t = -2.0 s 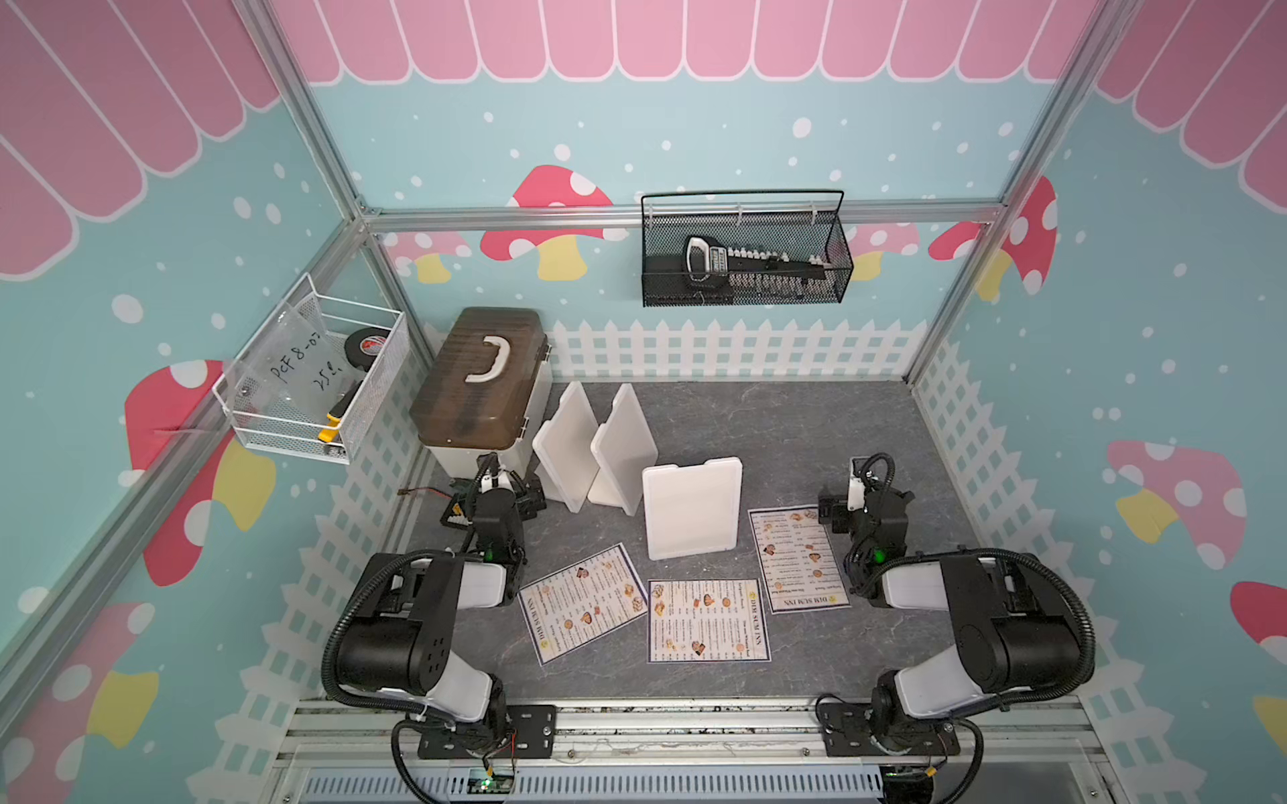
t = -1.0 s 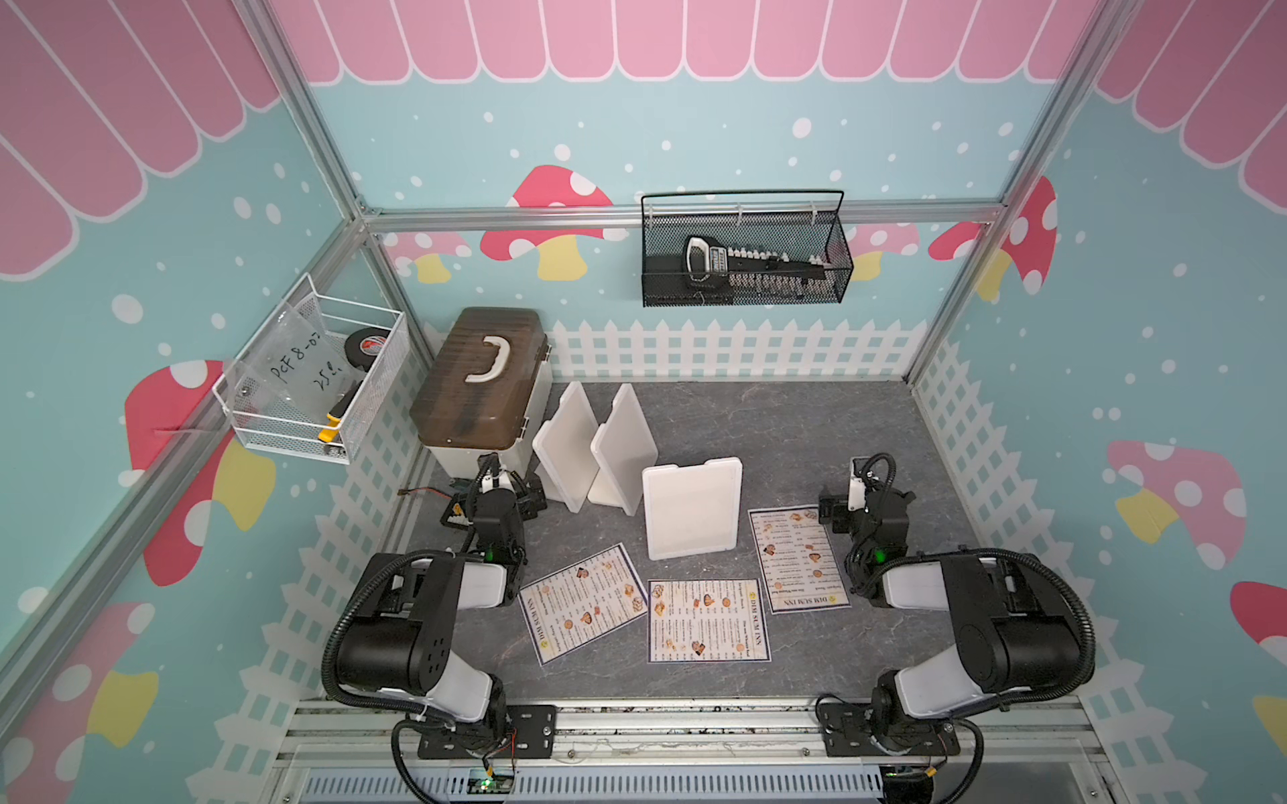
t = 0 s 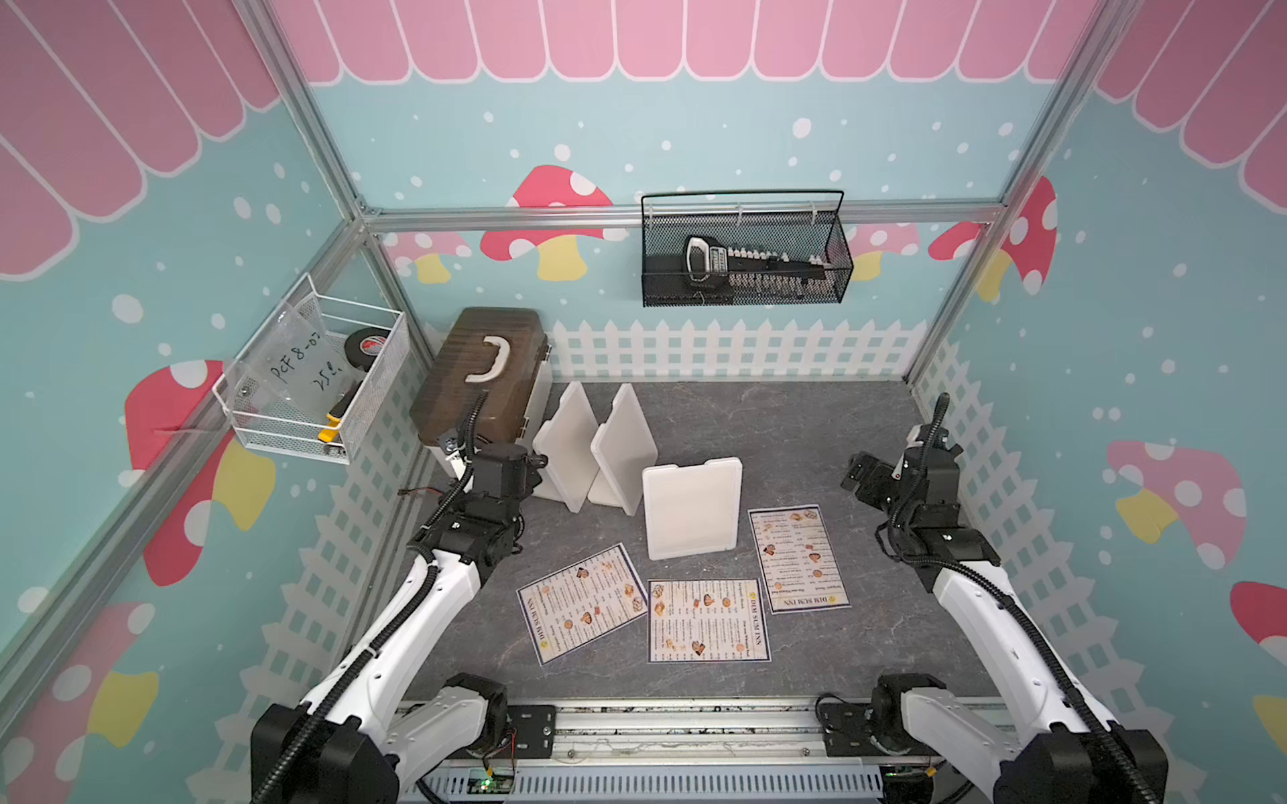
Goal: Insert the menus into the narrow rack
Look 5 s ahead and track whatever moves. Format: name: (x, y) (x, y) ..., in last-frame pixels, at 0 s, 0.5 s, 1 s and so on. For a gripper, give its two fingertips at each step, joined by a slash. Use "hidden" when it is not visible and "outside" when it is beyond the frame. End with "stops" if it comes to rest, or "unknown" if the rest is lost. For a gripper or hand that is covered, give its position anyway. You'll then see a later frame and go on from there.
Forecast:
robot's left gripper: (462, 487)/(511, 455) (560, 519)/(616, 509) (595, 594)/(645, 594) (626, 621)/(670, 621) (638, 640)/(679, 641) (643, 643)/(683, 643) (653, 638)/(693, 638) (663, 635)/(707, 635) (669, 632)/(715, 631) (678, 630)/(717, 630) (671, 631)/(705, 630)
robot's right gripper: (853, 457)/(903, 480) (805, 516)/(846, 536) (769, 594)/(803, 605) (753, 612)/(782, 620) (758, 626)/(784, 635) (756, 626)/(780, 634) (750, 621)/(770, 628) (746, 619)/(765, 625) (744, 617)/(761, 623) (735, 614)/(753, 620) (743, 599)/(768, 605)

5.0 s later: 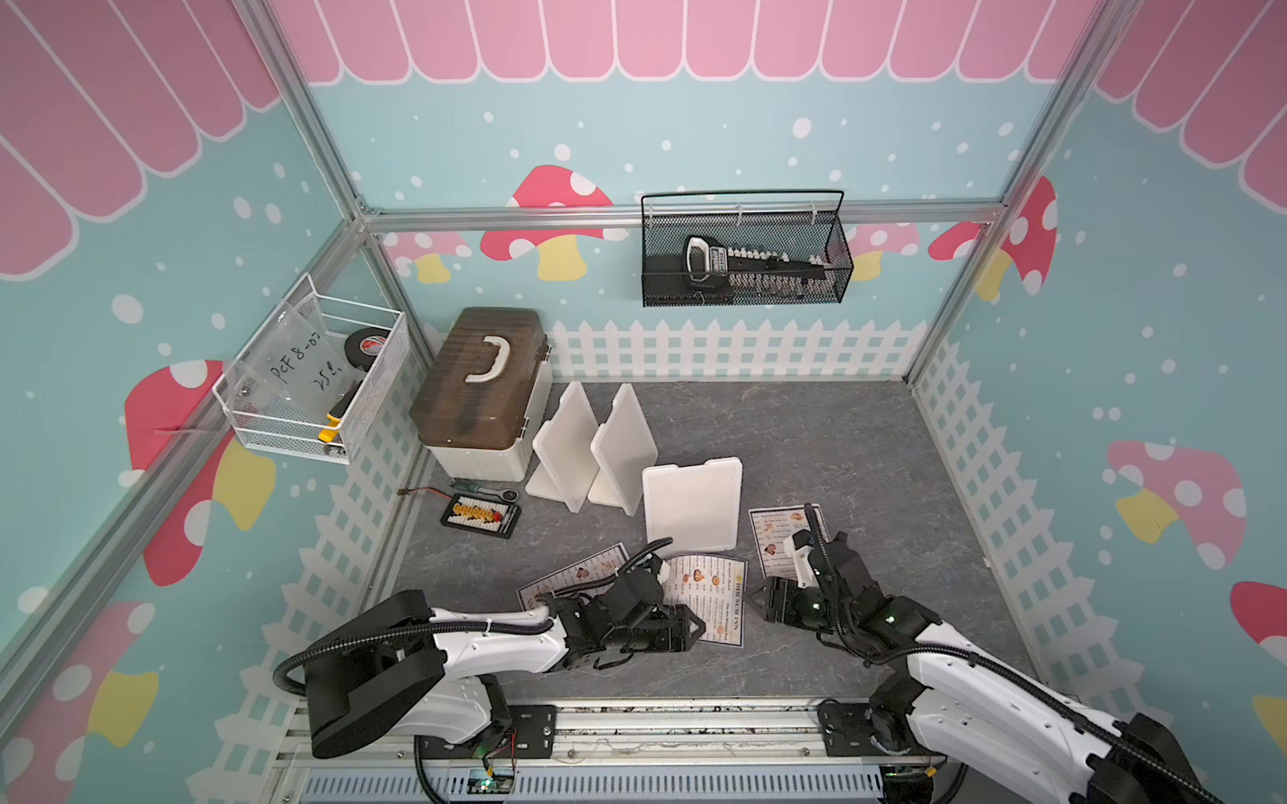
Dim Sum Inn paper menu: (698, 599) (709, 599) (710, 595) (710, 589) (712, 589) (712, 587) (711, 587) (710, 587) (743, 555) (778, 519) (774, 505)
robot's left gripper: (671, 631)/(703, 629) (672, 619)/(699, 616) (672, 618)/(698, 613) (675, 618)/(699, 611) (678, 618)/(702, 610) (677, 619)/(701, 611) (676, 623)/(701, 614) (674, 624)/(701, 615) (640, 567)/(683, 567) (629, 488)/(682, 497) (648, 439)/(694, 470)
robot's right gripper: (744, 597)/(770, 603) (747, 583)/(774, 589) (739, 594)/(770, 605) (735, 591)/(759, 609) (728, 580)/(746, 598) (737, 568)/(746, 580) (743, 574)/(749, 581) (747, 580)/(748, 581) (758, 552)/(759, 552) (784, 504)/(786, 503) (785, 501)/(786, 499)

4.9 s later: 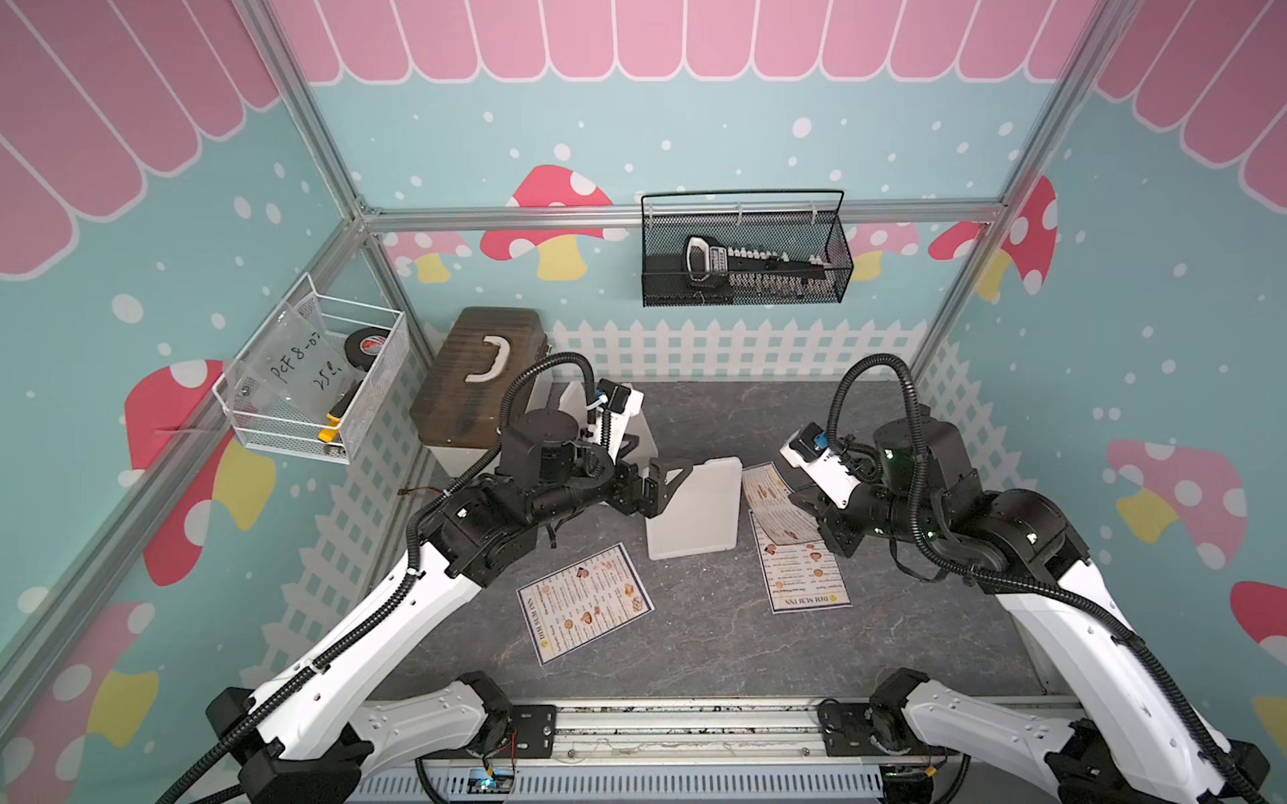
Dim Sum Inn paper menu: (784, 503) (732, 517) (728, 518) (724, 520) (719, 522) (718, 533) (688, 496) (693, 485) (697, 480) (698, 466) (698, 450)
robot's left gripper: (640, 442)/(689, 467) (673, 440)/(708, 486) (706, 471)/(727, 514) (716, 493)/(726, 521) (717, 499)/(722, 513) (719, 504)/(720, 506) (692, 461)/(693, 462) (686, 443)/(687, 445) (689, 448)/(690, 450) (693, 430)/(693, 432) (682, 408)/(683, 410)
robot's right gripper: (791, 498)/(792, 496) (751, 502)/(752, 500) (742, 503)/(743, 501) (748, 501)/(748, 499) (748, 507)/(748, 505) (748, 512)/(751, 499) (761, 466)/(788, 426) (748, 463)/(759, 420) (749, 458)/(744, 411) stops

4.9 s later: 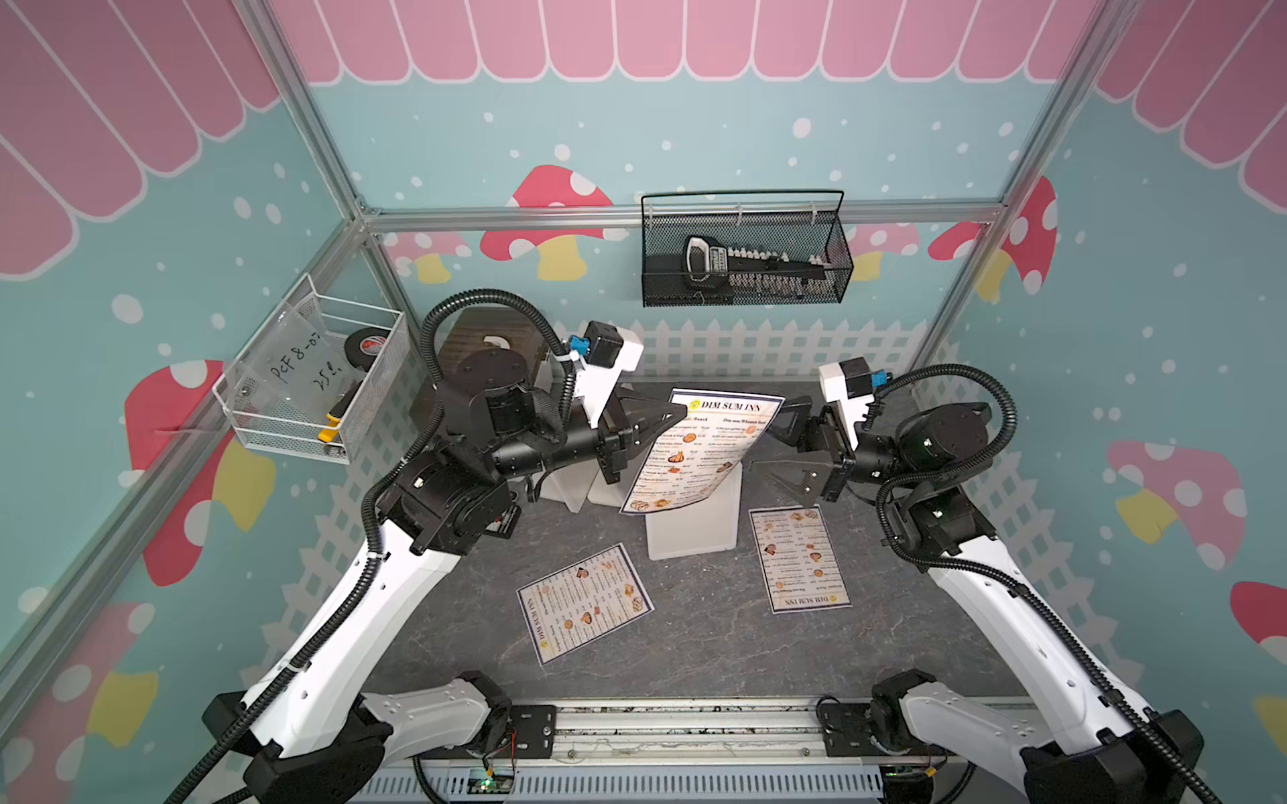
Dim Sum Inn paper menu: (698, 450) (699, 447) (700, 443) (702, 439) (704, 434) (704, 434) (706, 444) (714, 440) (715, 436) (715, 429) (712, 419)
robot's left gripper: (684, 410)/(685, 412) (678, 403)/(679, 405) (673, 390)/(674, 391) (668, 381)/(670, 382) (668, 386)/(676, 395) (677, 420)/(686, 433) (679, 436)/(683, 445) (680, 440)/(683, 446) (683, 441)/(685, 445) (686, 442)/(686, 443) (689, 422)/(690, 423)
robot's right gripper: (751, 462)/(745, 418) (752, 452)/(748, 418) (750, 453)/(744, 424) (743, 432)/(741, 421) (743, 420)/(743, 418) (745, 413)/(745, 411) (745, 419)/(745, 418) (753, 415)/(753, 414) (758, 411)/(758, 410) (754, 419)/(755, 409) (738, 422)/(742, 409)

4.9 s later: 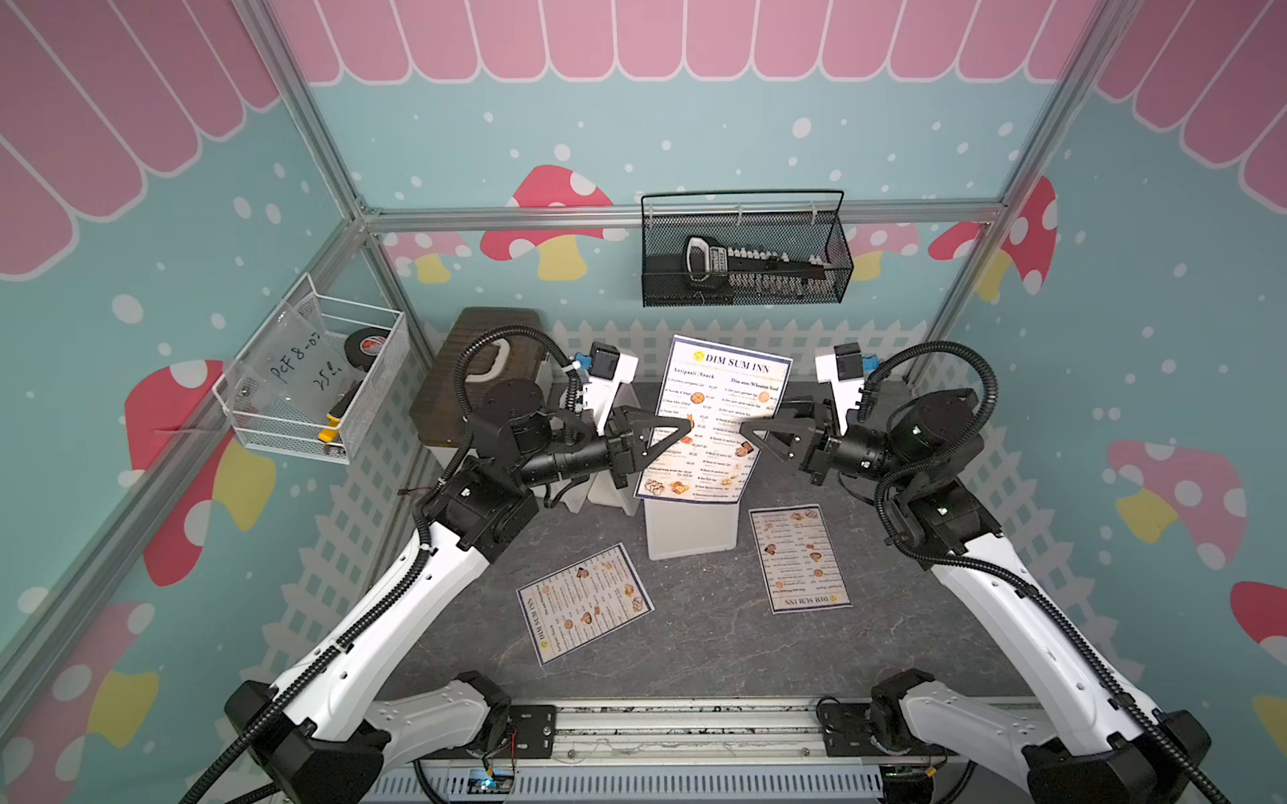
Dim Sum Inn paper menu: (712, 418) (711, 421) (709, 423) (708, 426) (707, 424) (704, 412) (703, 396) stops
robot's left gripper: (687, 426)/(688, 427) (685, 414)/(686, 414) (683, 412)/(684, 412) (689, 428)/(702, 435) (684, 427)/(699, 431) (678, 410)/(691, 412) (677, 406)/(689, 406) stops
robot's right gripper: (743, 425)/(746, 409) (740, 413)/(743, 403) (740, 403)/(740, 402) (735, 415)/(736, 414) (734, 416)/(735, 415) (729, 396)/(730, 395) (725, 375)/(726, 374) stops

